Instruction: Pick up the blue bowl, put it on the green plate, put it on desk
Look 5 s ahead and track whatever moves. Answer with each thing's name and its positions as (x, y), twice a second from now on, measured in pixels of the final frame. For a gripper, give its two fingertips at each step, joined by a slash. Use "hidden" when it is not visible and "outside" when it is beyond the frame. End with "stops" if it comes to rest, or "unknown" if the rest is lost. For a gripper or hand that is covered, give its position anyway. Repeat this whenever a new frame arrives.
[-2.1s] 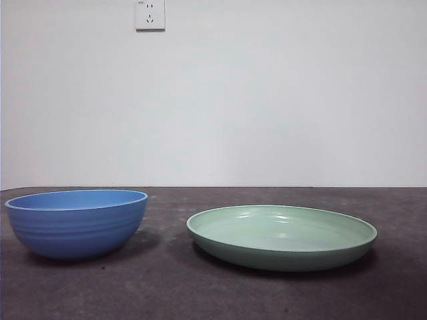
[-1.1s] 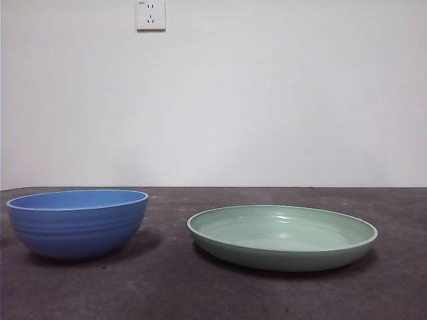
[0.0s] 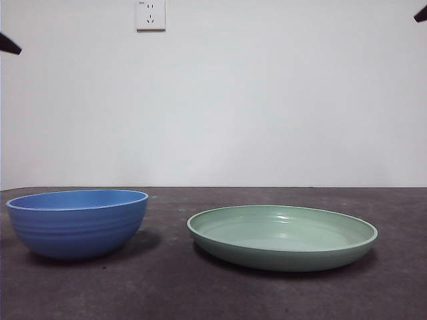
blue bowl: (77, 223) (77, 223) (77, 223) (77, 223) (74, 217) (150, 141) (228, 135) (272, 202) (280, 216) stops
left gripper: (20, 51)/(67, 0) (15, 59)/(64, 2) (0, 135)/(54, 106) (0, 204)/(58, 186) (3, 224)/(32, 218) (92, 149)/(101, 146) (174, 139)/(182, 136) (216, 196)/(224, 195) (205, 185)/(267, 168) outside outside

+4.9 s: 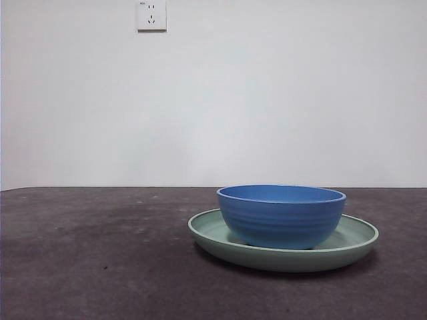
blue bowl: (280, 216) (280, 216) (280, 216) (280, 216) (280, 216) (277, 209) (230, 171) (194, 157) (187, 201) (191, 213) (191, 213)
green plate: (282, 238) (282, 238) (282, 238) (282, 238) (282, 238) (281, 234) (230, 193) (191, 178) (185, 224) (189, 235) (189, 235)
right gripper: outside outside (406, 101)/(426, 127) (359, 187)/(419, 213) (341, 227)/(380, 243) (341, 218)/(355, 221) (294, 188)/(302, 188) (261, 178)/(270, 179) (258, 219)/(266, 219) (255, 223)/(274, 225) (264, 174)/(297, 189)

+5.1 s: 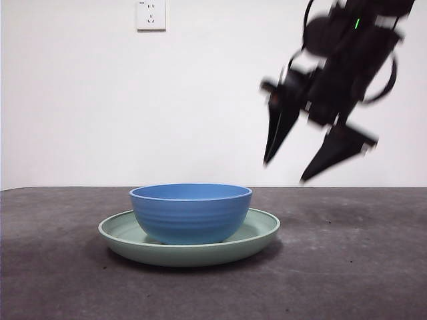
right gripper: (266, 164)/(302, 181) (313, 46)/(376, 73) outside outside outside outside outside outside outside outside outside

